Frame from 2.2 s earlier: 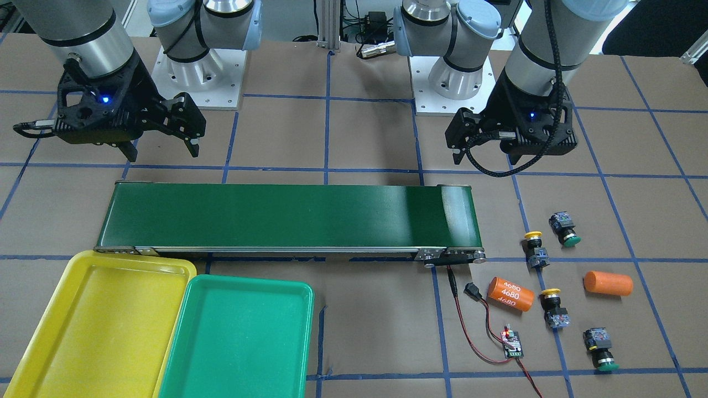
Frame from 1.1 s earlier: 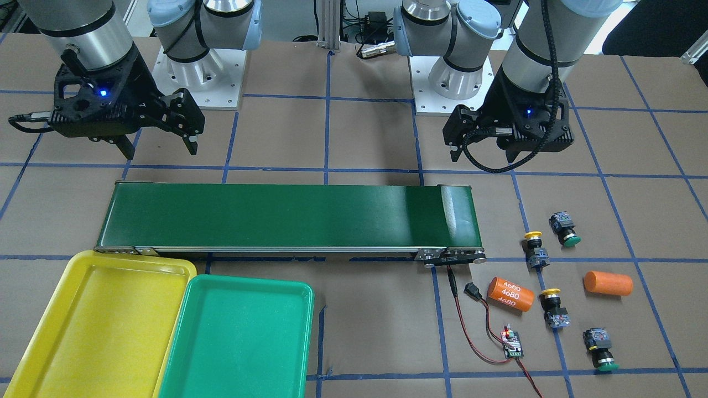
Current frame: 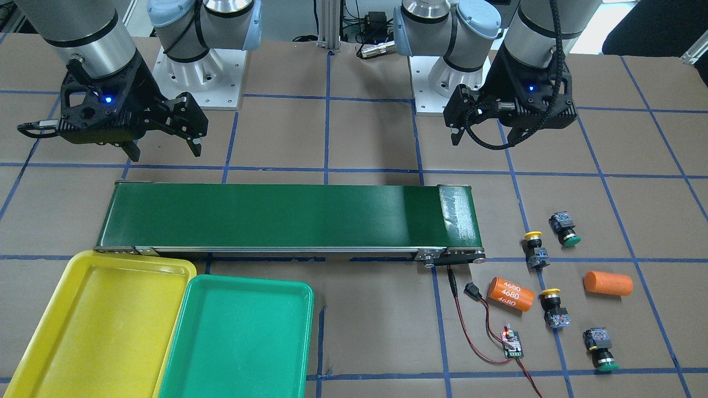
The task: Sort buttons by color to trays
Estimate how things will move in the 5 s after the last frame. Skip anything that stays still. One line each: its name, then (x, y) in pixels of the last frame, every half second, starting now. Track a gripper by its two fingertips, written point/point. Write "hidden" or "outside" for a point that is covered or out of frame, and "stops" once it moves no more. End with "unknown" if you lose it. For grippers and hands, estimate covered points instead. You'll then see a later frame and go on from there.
robot's left gripper: (507, 145)/(456, 143) (506, 139)/(455, 138) (527, 150)/(478, 151) (578, 173)/(531, 177) (612, 223)/(567, 223) (634, 254)/(589, 247) (638, 274)/(595, 267) (639, 280)/(598, 273) (641, 284)/(600, 279) (637, 284)/(597, 281) (632, 285)/(593, 281)
robot's right gripper: (197, 152)/(141, 157) (198, 145)/(141, 150) (199, 143)/(142, 149) (207, 142)/(151, 149) (208, 138)/(152, 144) (208, 131)/(150, 138) (207, 119)/(149, 126) (204, 122)/(146, 129) (200, 126)/(141, 132) (198, 128)/(139, 135) (196, 130)/(138, 135)

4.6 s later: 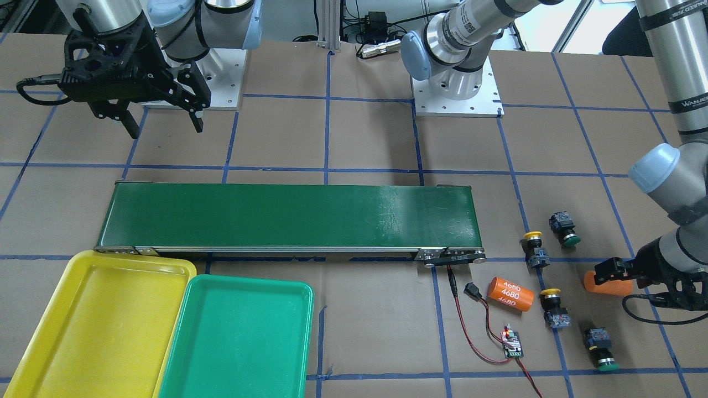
plain orange cylinder: (608, 283) (608, 283) (608, 282) (602, 273) (591, 255) (536, 235) (471, 215) (459, 216) (453, 219) (448, 217) (441, 216)
robot's left gripper: (636, 284)/(597, 281) (631, 285)/(592, 281) (626, 287)/(589, 283) (626, 282)/(591, 278) (613, 258)/(574, 257) (534, 227)/(495, 228) (485, 213)/(448, 214) (473, 219)/(437, 219) (471, 219)/(435, 218) (473, 212)/(434, 212) (502, 214)/(457, 214)

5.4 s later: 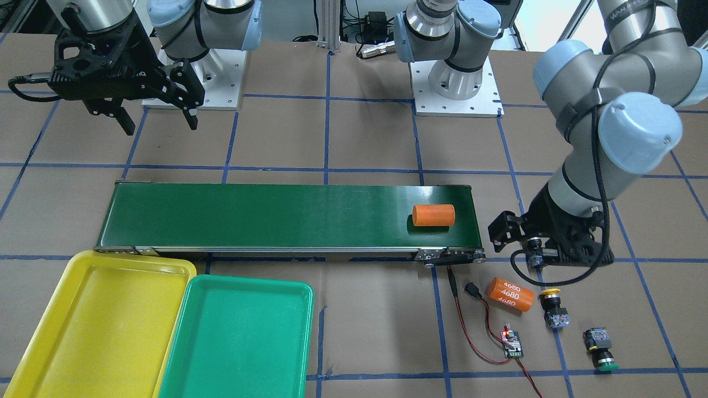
plain orange cylinder: (434, 216) (425, 216) (416, 216) (406, 216) (398, 216) (388, 216) (377, 216) (368, 216) (358, 216) (349, 215) (340, 215)
orange cylinder marked 4680: (511, 293) (511, 294) (511, 294) (511, 295) (510, 295) (509, 294) (508, 293) (515, 293) (524, 292) (509, 271) (483, 239)
robot's left gripper: (544, 250)/(497, 248) (558, 304)/(512, 298) (544, 317)/(501, 309) (532, 309)/(491, 300) (531, 305)/(490, 296) (528, 304)/(488, 294) (526, 301)/(487, 291) (526, 299)/(488, 289) (535, 300)/(496, 291) (532, 257)/(491, 250) (490, 209)/(451, 207)

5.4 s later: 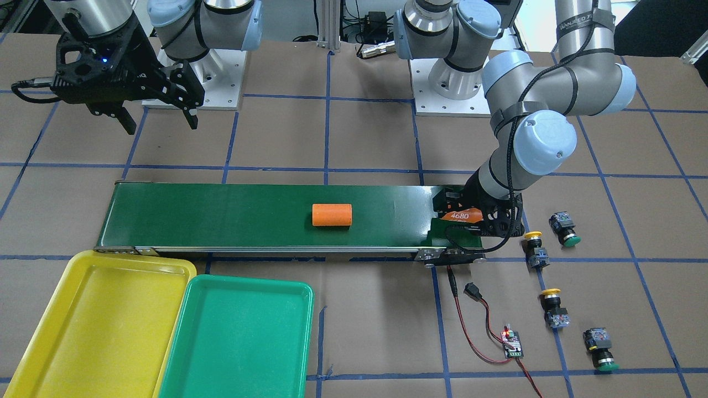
plain orange cylinder: (332, 214) (321, 214) (311, 214) (303, 214) (294, 214) (283, 214) (272, 214) (262, 214) (252, 214) (242, 214) (233, 214)
orange cylinder marked 4680: (461, 213) (457, 213) (451, 213) (443, 216) (435, 218) (424, 217) (414, 216) (403, 216) (394, 216) (385, 216) (377, 216)
yellow-capped push button: (535, 250) (535, 250) (535, 250) (535, 250) (535, 250) (535, 250) (535, 250) (535, 250) (535, 250) (528, 245) (510, 232)
robot's left gripper: (477, 215)/(441, 214) (474, 214)/(438, 214) (473, 211)/(435, 210) (496, 178)/(451, 177) (528, 136)/(478, 136) (582, 157)/(532, 158) (593, 206)/(550, 209) (573, 237)/(535, 242) (562, 248)/(527, 252) (543, 253)/(528, 255) (546, 236)/(533, 237)
robot's right gripper: (193, 126)/(137, 131) (189, 124)/(132, 129) (183, 127)/(125, 124) (168, 135)/(118, 117) (187, 146)/(139, 128) (206, 148)/(155, 136) (206, 148)/(154, 138) (201, 147)/(148, 137) (202, 144)/(150, 135) (202, 139)/(151, 129) (203, 134)/(151, 125)

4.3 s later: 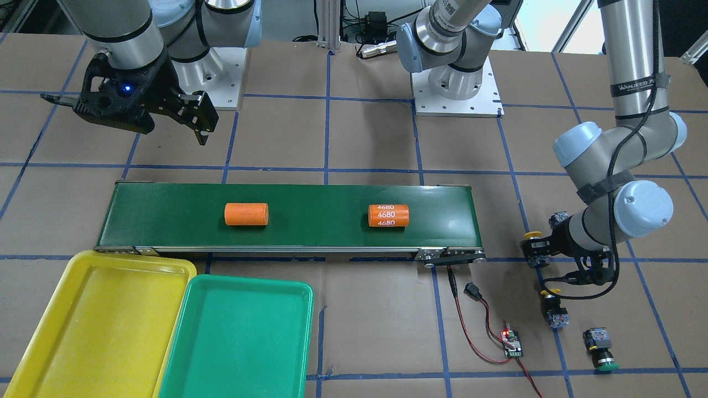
plain orange cylinder: (246, 214) (237, 214) (228, 214) (220, 214) (210, 214) (201, 213) (192, 213) (181, 213) (172, 213) (163, 213) (154, 213)
orange cylinder marked 4680: (388, 216) (380, 216) (372, 216) (363, 216) (353, 216) (345, 216) (336, 216) (326, 216) (317, 216) (309, 216) (300, 216)
yellow-capped push button: (535, 250) (517, 237) (498, 224) (480, 211) (468, 214) (462, 214) (455, 215) (442, 215) (433, 216) (425, 216) (417, 216)
robot's left gripper: (554, 251)/(524, 254) (544, 247)/(531, 248) (528, 223)/(513, 223) (482, 216)/(468, 215) (472, 219)/(459, 218) (474, 216)/(454, 215) (501, 220)/(459, 218) (551, 255)/(506, 256) (573, 301)/(531, 303) (570, 312)/(529, 314) (580, 317)/(539, 319)

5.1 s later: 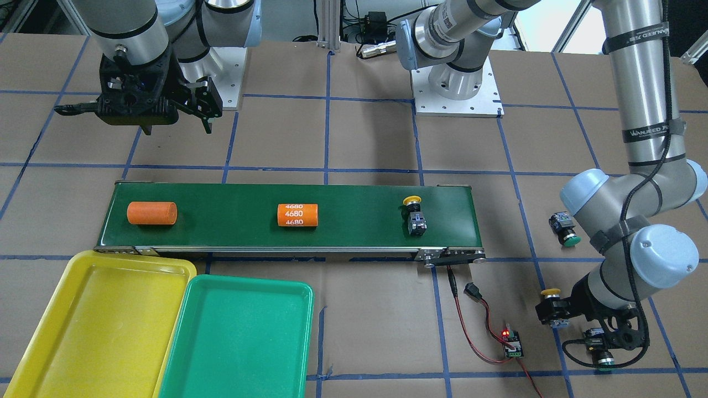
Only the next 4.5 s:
plain orange cylinder: (152, 213) (142, 213) (132, 213) (122, 212) (113, 212) (102, 215) (92, 224) stops
orange cylinder marked 4680: (298, 216) (288, 215) (279, 215) (269, 215) (260, 214) (250, 214) (241, 214) (231, 214) (221, 214) (211, 214)
yellow-capped push button: (415, 216) (406, 216) (397, 216) (388, 216) (379, 216) (369, 216) (360, 216) (351, 216) (342, 216) (332, 216)
yellow-capped push button: (554, 308) (554, 308) (553, 307) (552, 306) (550, 304) (539, 285) (515, 244) (483, 229) (464, 223) (458, 224)
robot's left gripper: (584, 316)/(543, 319) (576, 312)/(537, 315) (565, 311)/(539, 313) (561, 310)/(543, 311) (558, 308)/(540, 308) (549, 296)/(530, 296) (520, 249)/(502, 247) (488, 225)/(470, 223) (472, 229)/(455, 227) (477, 228)/(450, 224)

